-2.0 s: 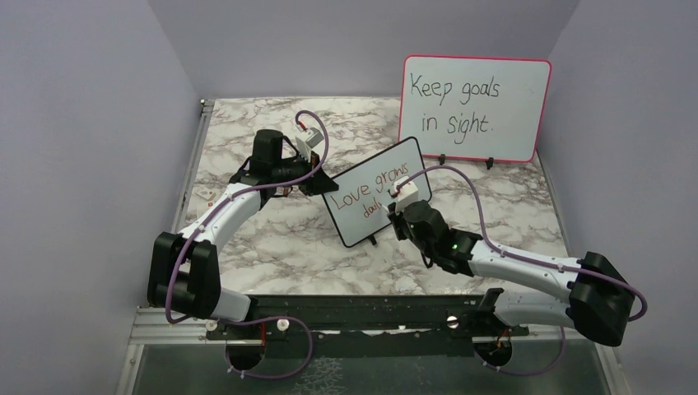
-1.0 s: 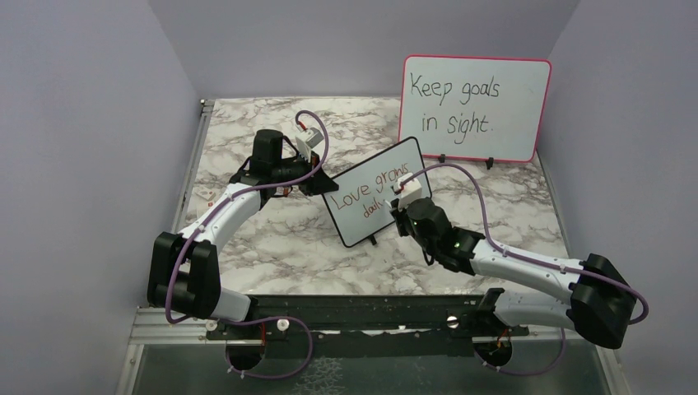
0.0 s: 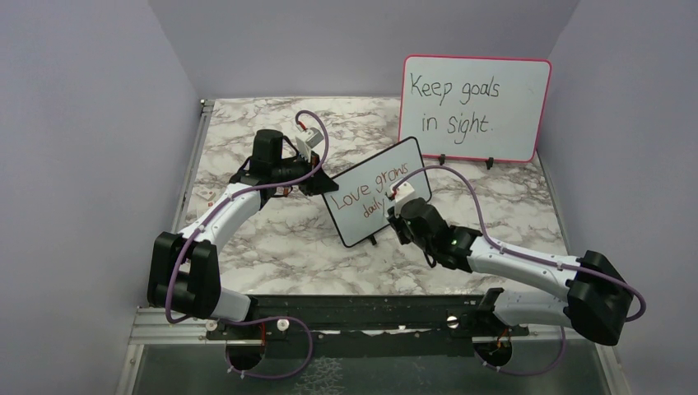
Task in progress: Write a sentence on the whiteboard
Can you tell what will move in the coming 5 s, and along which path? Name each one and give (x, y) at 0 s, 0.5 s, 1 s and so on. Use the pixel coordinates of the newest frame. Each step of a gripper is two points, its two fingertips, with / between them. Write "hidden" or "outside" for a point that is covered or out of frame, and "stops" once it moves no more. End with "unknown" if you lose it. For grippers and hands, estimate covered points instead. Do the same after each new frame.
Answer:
small black-framed whiteboard: (377, 192) (377, 192) (377, 192) (377, 192) (377, 192) (368, 186) (362, 181) stops
white marker pen: (395, 220) (398, 217) (403, 210) (401, 210) (406, 204) (416, 200) (423, 199) (427, 199) (432, 195) (436, 192) (437, 193)
robot's left gripper: (336, 185)/(336, 185) (336, 185)/(336, 185) (336, 185)/(336, 185) (336, 185)/(336, 185) (336, 185)/(336, 185) (325, 175)/(326, 176) (319, 176)/(330, 181) (297, 156)/(323, 165) (272, 138)/(304, 150) (266, 146)/(296, 145) (267, 174)/(291, 171)
robot's right gripper: (393, 221)/(396, 220) (395, 218)/(398, 216) (398, 207)/(401, 205) (397, 207)/(400, 205) (402, 202)/(405, 200) (416, 196)/(420, 195) (420, 198)/(423, 197) (426, 196)/(429, 195) (430, 194)/(433, 193) (435, 191)/(438, 189) (436, 190)/(440, 189)

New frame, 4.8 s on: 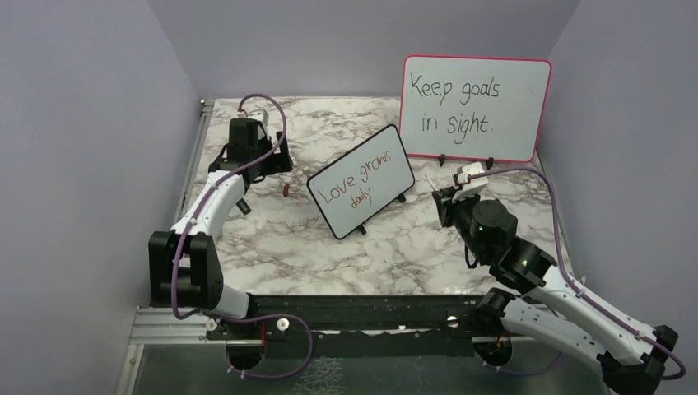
white marker pen: (437, 193) (437, 193) (438, 194) (437, 193) (434, 192) (419, 186) (381, 182) (351, 184) (352, 181) stops
red marker cap: (286, 190) (286, 190) (286, 190) (286, 189) (283, 181) (275, 159) (281, 145) (320, 152) (324, 151) stops
robot's left gripper: (263, 165)/(291, 161) (276, 182)/(291, 180) (282, 184)/(292, 183) (284, 189)/(291, 188) (286, 188)/(286, 188) (273, 151)/(274, 151) (280, 140)/(280, 140) (319, 148)/(319, 148) (322, 146)/(322, 146) stops
robot's right gripper: (436, 190)/(440, 189) (436, 191)/(440, 190) (437, 191)/(440, 190) (437, 191)/(440, 190) (435, 191)/(439, 190) (416, 183)/(419, 182) (377, 182)/(379, 180) (350, 183)/(353, 181) stops

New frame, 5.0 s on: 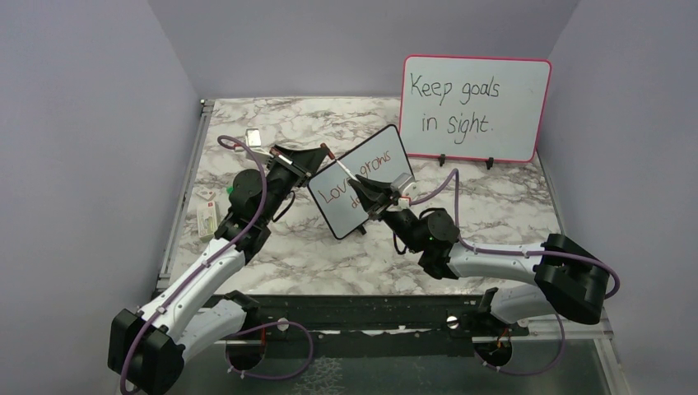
white marker pen: (352, 178) (351, 178) (352, 177) (350, 178) (347, 180) (344, 181) (350, 179) (373, 179) (405, 199) (425, 229) (426, 234)
red marker cap: (328, 152) (329, 152) (332, 154) (331, 157) (331, 160) (330, 164) (337, 162) (362, 163) (400, 185) (423, 213) (425, 218)
robot's left gripper: (326, 147)/(326, 147) (328, 148)/(328, 147) (330, 149)/(330, 149) (335, 153)/(335, 153) (334, 157)/(335, 156) (331, 163)/(331, 162) (332, 163)/(332, 163) (330, 182)/(335, 177) (288, 180)/(313, 177) (253, 186)/(288, 186) (244, 191)/(279, 189)
robot's right gripper: (350, 178)/(353, 176) (349, 178)/(352, 176) (350, 176)/(353, 174) (348, 173)/(351, 170) (345, 173)/(348, 171) (341, 177)/(344, 175) (344, 177)/(347, 175) (368, 175)/(371, 173) (407, 197)/(411, 197) (426, 225)/(429, 226) (419, 230)/(439, 234)

